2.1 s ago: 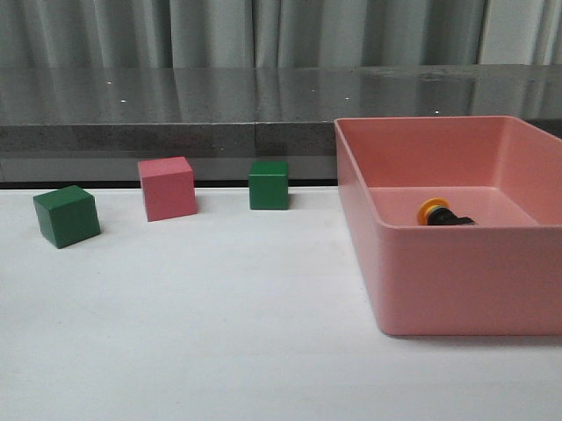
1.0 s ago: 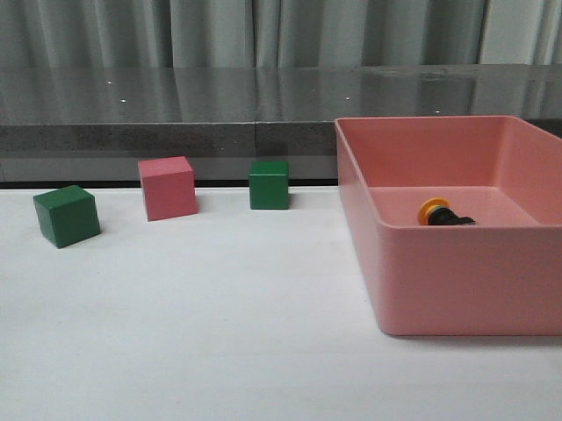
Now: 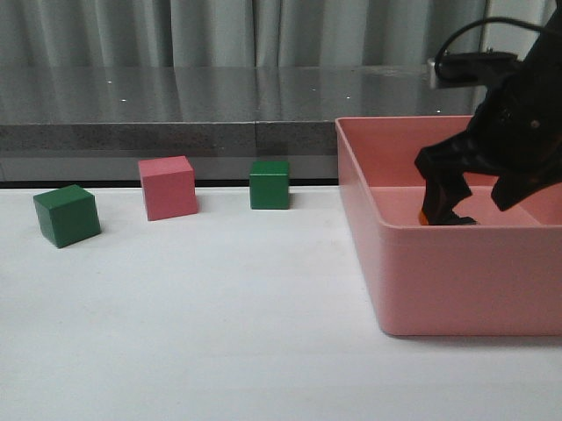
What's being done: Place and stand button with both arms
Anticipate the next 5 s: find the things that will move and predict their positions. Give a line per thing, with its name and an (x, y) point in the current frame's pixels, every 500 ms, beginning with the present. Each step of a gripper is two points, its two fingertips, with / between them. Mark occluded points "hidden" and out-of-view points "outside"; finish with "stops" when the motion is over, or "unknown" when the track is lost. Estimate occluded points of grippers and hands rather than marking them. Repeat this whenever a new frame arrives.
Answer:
yellow-capped push button: (449, 219) (376, 149) (304, 78) (199, 232) (201, 262) stops
right gripper: (434, 226)/(501, 209) (370, 168)/(414, 156) (306, 109)/(328, 103) (214, 259)/(231, 246) (213, 251)/(230, 238) (226, 109)/(241, 89) outside outside outside outside outside

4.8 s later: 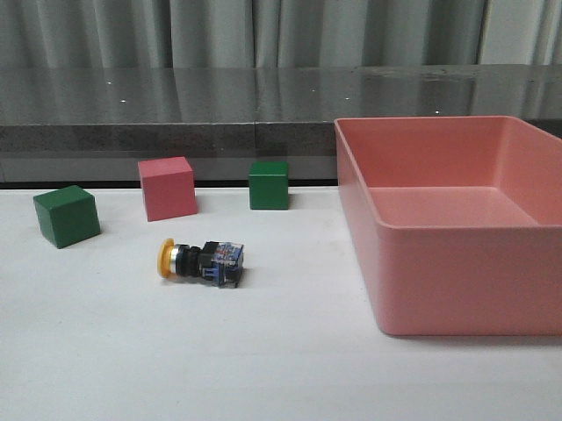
yellow-capped push button: (201, 262) (201, 262) (201, 262) (201, 262) (201, 262) (201, 263) (201, 263) (201, 264) (183, 188) (165, 172) (154, 229)
left gripper: outside outside outside outside (125, 157)/(120, 127) (168, 208)/(146, 165) (179, 244)/(166, 211) (191, 281)/(186, 256) (161, 200)/(169, 178) (136, 178)/(155, 159) (128, 229)/(152, 214)

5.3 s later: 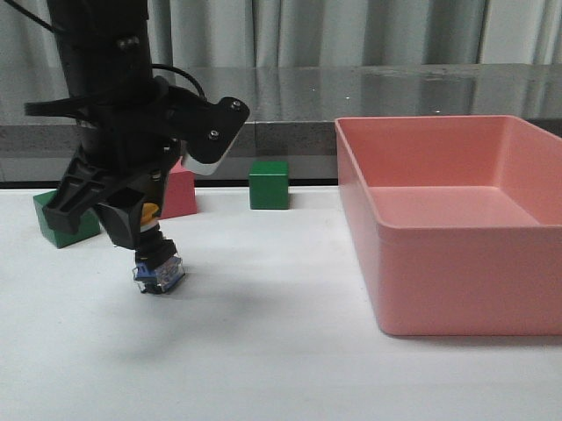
left gripper: (130, 246)/(155, 232) (100, 248)/(134, 210) outside outside outside outside outside outside outside outside outside

